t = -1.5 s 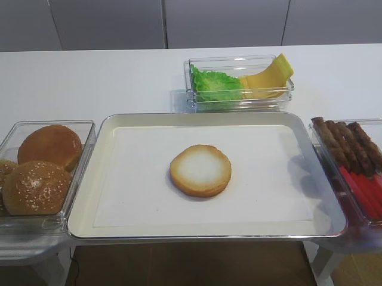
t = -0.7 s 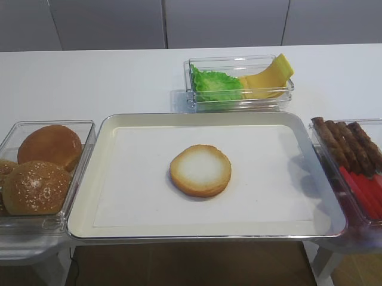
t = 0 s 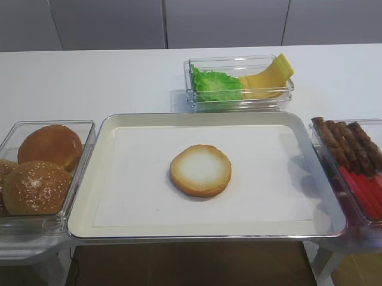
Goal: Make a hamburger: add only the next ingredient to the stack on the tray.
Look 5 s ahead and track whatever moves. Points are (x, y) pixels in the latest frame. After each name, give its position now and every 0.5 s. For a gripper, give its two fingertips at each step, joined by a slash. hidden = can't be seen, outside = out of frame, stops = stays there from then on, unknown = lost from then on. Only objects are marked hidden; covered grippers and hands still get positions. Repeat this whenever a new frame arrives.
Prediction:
red tomato slice: (360, 192) (360, 192) (360, 192) (360, 192) (360, 192) (360, 192) (360, 192) (360, 192) (360, 192) (361, 192) (360, 178)
robot's right gripper: outside outside outside outside (364, 144)/outside (337, 180)/(373, 169) (339, 186)/(364, 177) (336, 181)/(357, 173) (336, 184)/(356, 176) (348, 180)/(354, 178) (351, 167)/(356, 165)

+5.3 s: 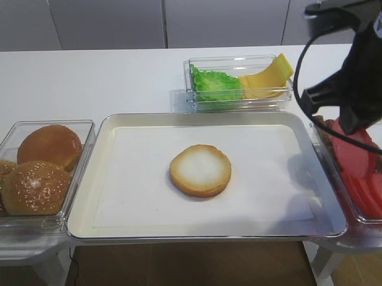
red tomato slice: (353, 148) (306, 142) (259, 136) (227, 137) (219, 142) (221, 146) (214, 154) (206, 162) (204, 165) (203, 167) (202, 168)
robot's right gripper: (349, 122)/(354, 120) (301, 52)/(307, 50) (239, 100)/(244, 98) (218, 121)/(222, 119) (212, 124)/(216, 123) (214, 129)/(218, 127) (206, 135)/(220, 128) (192, 144)/(222, 132) (186, 151)/(219, 138) (294, 86)/(329, 83) outside

